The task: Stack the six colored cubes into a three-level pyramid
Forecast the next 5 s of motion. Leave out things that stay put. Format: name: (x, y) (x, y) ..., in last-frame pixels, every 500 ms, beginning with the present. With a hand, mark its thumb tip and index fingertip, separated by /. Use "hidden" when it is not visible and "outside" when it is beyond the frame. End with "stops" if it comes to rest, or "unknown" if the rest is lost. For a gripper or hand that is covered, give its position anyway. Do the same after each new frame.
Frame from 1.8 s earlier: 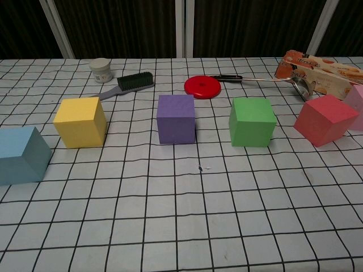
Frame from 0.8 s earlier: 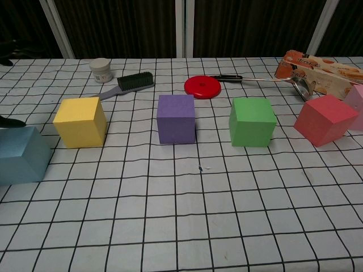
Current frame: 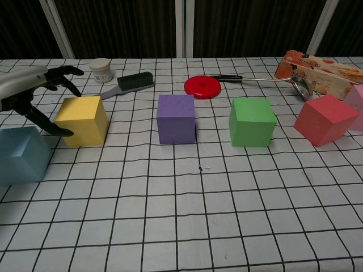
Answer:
yellow cube: (82, 121) (104, 120) (123, 119) (131, 118) (134, 118) (134, 120) (134, 121) (134, 121) (135, 119) (136, 120) (137, 121)
left robot hand: (74, 134)/(84, 73) (100, 128)/(107, 70) (124, 124)/(128, 69) (133, 123)/(135, 68) (136, 122)/(136, 68) (136, 125)/(136, 71) (136, 126)/(137, 73) (136, 127)/(137, 74) (137, 125)/(139, 72) (139, 126)/(140, 72) (140, 128)/(141, 74)

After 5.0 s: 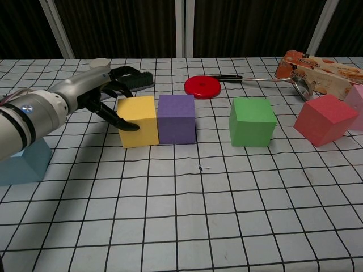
green cube: (252, 122) (252, 122) (252, 122) (252, 122) (252, 122) (252, 122) (252, 122) (247, 115) (236, 111) (223, 113) (216, 116)
left robot hand: (140, 128)/(141, 74) (139, 128)/(140, 74) (138, 131)/(140, 80) (130, 126)/(135, 71) outside outside outside outside outside outside outside
right robot hand: outside outside outside outside outside (308, 120)/(278, 52) (270, 135)/(237, 73) (256, 131)/(230, 72) (243, 122)/(214, 65) (232, 123)/(200, 68) (223, 125)/(191, 72)

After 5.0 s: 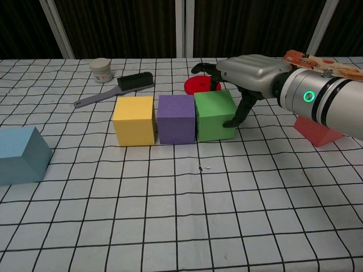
purple cube: (176, 119) (173, 120) (172, 120) (171, 120) (170, 120) (170, 121) stops
green cube: (216, 116) (210, 117) (209, 117) (208, 118) (207, 119) (208, 120) (208, 120) (208, 120) (207, 120) (205, 120) (204, 120)
right robot hand: (223, 125)/(191, 72) (218, 127)/(188, 73) (216, 128)/(187, 73) (215, 129)/(186, 75) (216, 134)/(185, 78) (218, 132)/(186, 75) (232, 120)/(203, 62) (238, 120)/(210, 64) (229, 126)/(201, 73) (224, 127)/(196, 76) (230, 118)/(202, 64)

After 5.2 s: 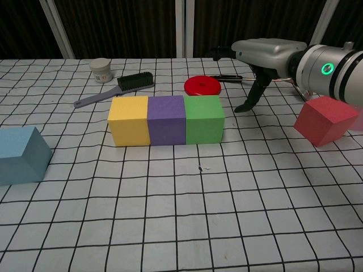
red cube: (325, 120) (325, 120) (325, 120) (326, 118) (314, 99) (279, 54) (225, 62) (207, 73) (202, 80) (199, 84) (194, 86)
right robot hand: (234, 111)/(206, 56) (333, 78)/(285, 20) (362, 119)/(313, 61) (349, 131)/(304, 78) (324, 108)/(289, 54) (286, 61)/(266, 9) (226, 66)/(205, 3) (205, 78)/(183, 13) (198, 86)/(178, 23) (193, 90)/(175, 29) (188, 92)/(171, 29)

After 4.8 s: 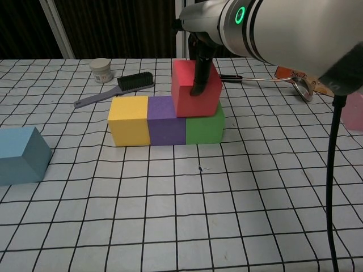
red cube: (196, 88) (191, 83) (188, 86) (187, 88) (188, 88) (187, 87) (187, 88) (188, 89) stops
right robot hand: (191, 94)/(174, 32) (185, 89)/(167, 26) (181, 93)/(163, 29) (181, 95)/(162, 32) (182, 96)/(163, 33) (181, 94)/(162, 32) (181, 95)/(162, 33) (182, 97)/(163, 32) (183, 97)/(164, 31) (173, 79)/(164, 15) (191, 84)/(175, 23)

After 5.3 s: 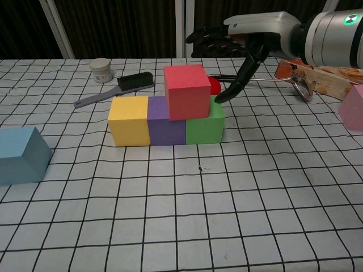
right robot hand: (215, 101)/(186, 41) (206, 100)/(176, 40) (200, 89)/(177, 31) (199, 86)/(180, 30) (199, 89)/(181, 32) (197, 91)/(180, 33) (197, 89)/(180, 31) (197, 91)/(179, 35) (197, 92)/(179, 36) (198, 96)/(177, 35) (222, 35)/(210, 7)

